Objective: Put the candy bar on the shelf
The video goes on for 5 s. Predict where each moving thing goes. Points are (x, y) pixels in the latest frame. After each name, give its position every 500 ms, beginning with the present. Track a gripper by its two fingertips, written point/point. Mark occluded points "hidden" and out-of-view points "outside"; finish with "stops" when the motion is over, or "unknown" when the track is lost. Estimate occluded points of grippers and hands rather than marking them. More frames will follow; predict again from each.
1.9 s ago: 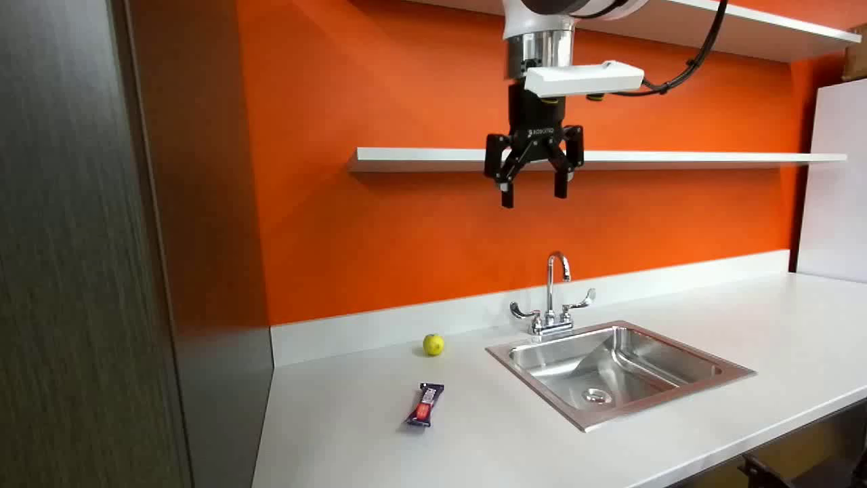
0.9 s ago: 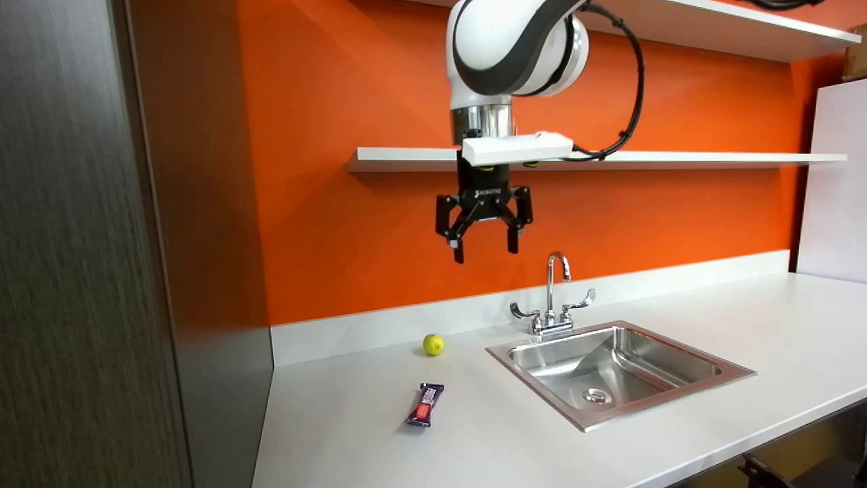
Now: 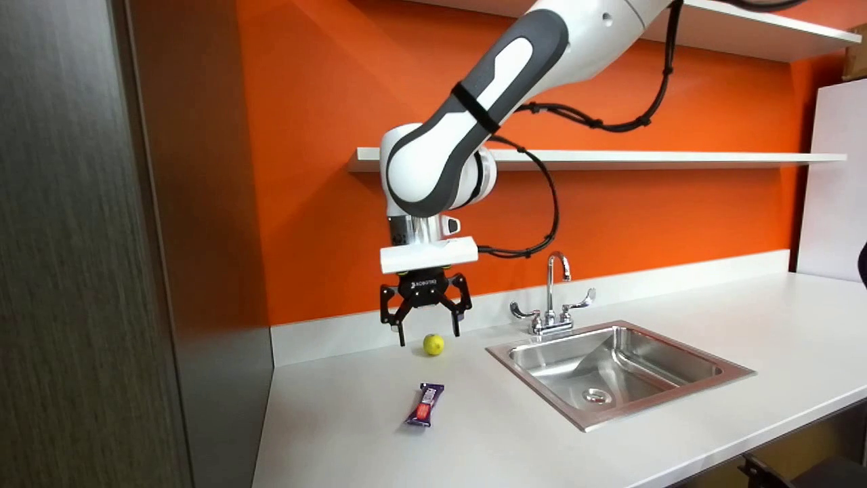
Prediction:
purple candy bar: (425, 404) (425, 404) (425, 404) (425, 404) (425, 404) (425, 404) (423, 403) (424, 394) (434, 376) (449, 341) (464, 280)
gripper: (454, 332)/(406, 342) (445, 361)/(398, 368) (445, 376)/(400, 381) (445, 391)/(402, 393) (448, 398)/(406, 396) (444, 402)/(413, 400) (433, 404)/(418, 403) (432, 399)/(420, 397) (442, 375)/(430, 375) (452, 346)/(439, 347) (467, 286)/(453, 287)

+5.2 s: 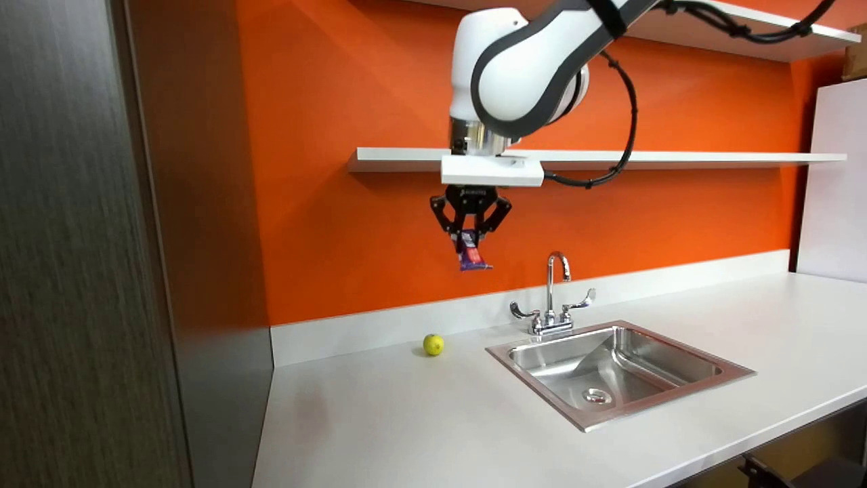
purple candy bar: (470, 251) (477, 171) (468, 124) (450, 114) (439, 120) (428, 126) (422, 134) (418, 143) stops
gripper: (472, 250)/(459, 250) (479, 168)/(465, 168) (473, 118)/(459, 117) (451, 112)/(439, 112) (437, 121)/(425, 121) (430, 125)/(419, 126) (426, 134)/(415, 135) (433, 139)/(413, 140) (443, 133)/(407, 136) (450, 119)/(412, 122) (463, 116)/(422, 121)

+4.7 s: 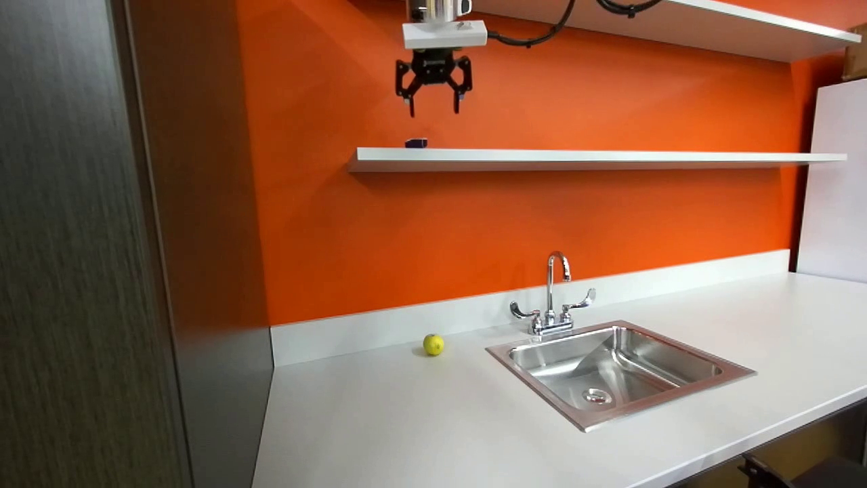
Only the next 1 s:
gripper: (454, 111)/(415, 115) (476, 132)/(434, 139) (511, 186)/(470, 197)

